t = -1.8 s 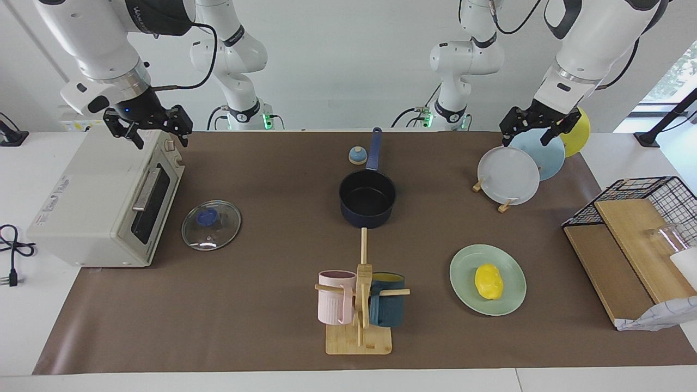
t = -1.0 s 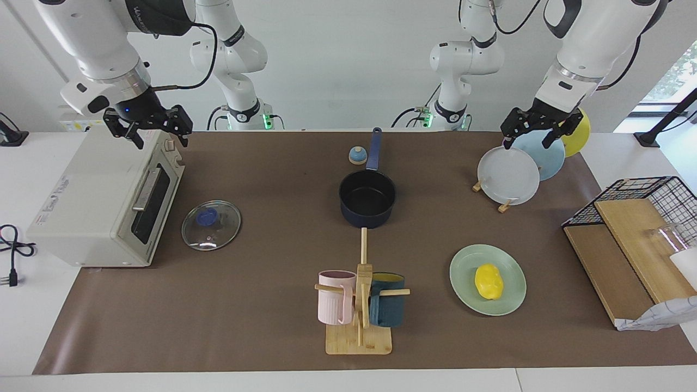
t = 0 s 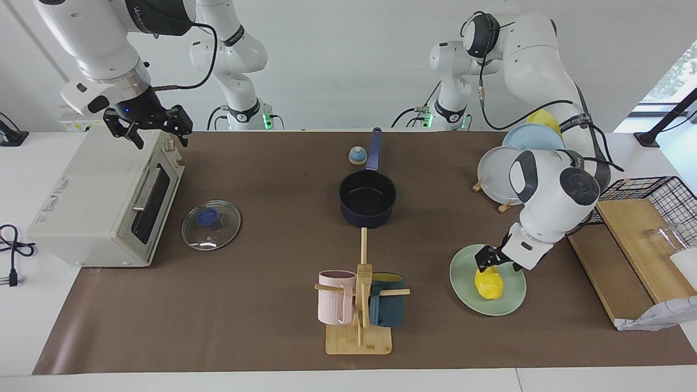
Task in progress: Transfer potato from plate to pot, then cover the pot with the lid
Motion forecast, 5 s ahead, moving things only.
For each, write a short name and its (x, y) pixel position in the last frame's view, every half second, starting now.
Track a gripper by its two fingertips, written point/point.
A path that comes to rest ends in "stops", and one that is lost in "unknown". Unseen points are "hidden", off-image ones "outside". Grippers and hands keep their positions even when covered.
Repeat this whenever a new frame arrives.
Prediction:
yellow potato: (489, 282) (489, 282) (489, 282) (490, 283) (492, 279) (466, 218) (393, 187) (381, 191) (371, 197) stops
robot's left gripper: (483, 268)/(515, 267) (477, 279)/(509, 278) (477, 281)/(509, 281) (475, 283)/(507, 283) (481, 284)/(502, 284) (452, 216)/(475, 212) (377, 190)/(397, 188) (365, 194)/(385, 193) (358, 199)/(377, 199) stops
robot's right gripper: (143, 146)/(184, 144) (143, 146)/(184, 144) (143, 146)/(184, 144) (143, 146)/(184, 144) (144, 149)/(186, 147) (162, 187)/(200, 184) (184, 221)/(218, 216) (192, 223)/(224, 216) (192, 224)/(223, 216) (192, 223)/(220, 216) (195, 223)/(218, 217)

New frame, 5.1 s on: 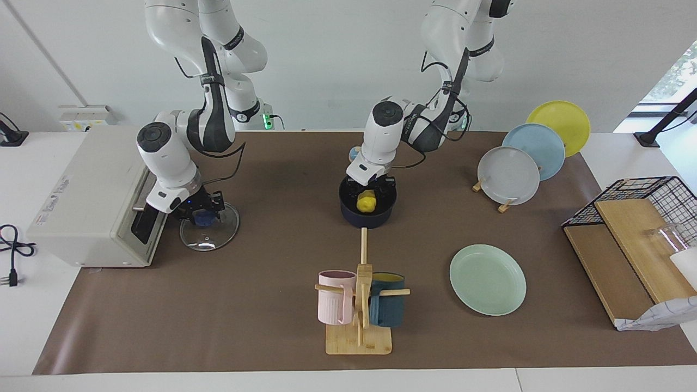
glass lid with blue knob: (209, 225) (209, 224) (221, 221) (245, 215) (263, 206) (287, 196) (307, 187) (318, 187) (358, 184) (370, 191) (373, 195)
robot's left gripper: (355, 201)/(376, 201) (354, 201)/(378, 201) (370, 191)/(399, 191) (449, 169)/(482, 168) (506, 161)/(542, 161) (515, 143)/(553, 142) (513, 145)/(551, 144) (511, 146)/(549, 146) stops
robot's right gripper: (196, 223)/(217, 217) (194, 222)/(216, 216) (210, 219)/(233, 213) (230, 213)/(253, 208) (249, 201)/(273, 196) (268, 192)/(292, 189) (293, 181)/(317, 179) (306, 179)/(329, 178) (346, 177)/(369, 176) (370, 187)/(392, 188) (363, 188)/(384, 189)

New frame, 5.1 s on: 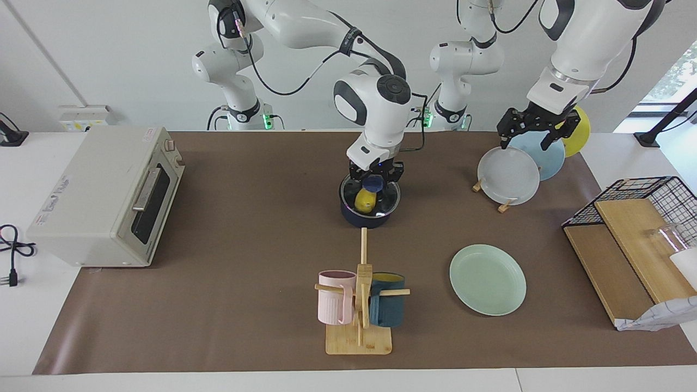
robot's right gripper: (361, 186)/(382, 187) (359, 185)/(381, 186) (359, 185)/(380, 186) (357, 185)/(379, 186) (355, 186)/(386, 188) (340, 188)/(372, 191) (327, 194)/(360, 195) (252, 184)/(288, 186) (182, 160)/(223, 160) (165, 152)/(206, 150) (153, 153)/(192, 152)

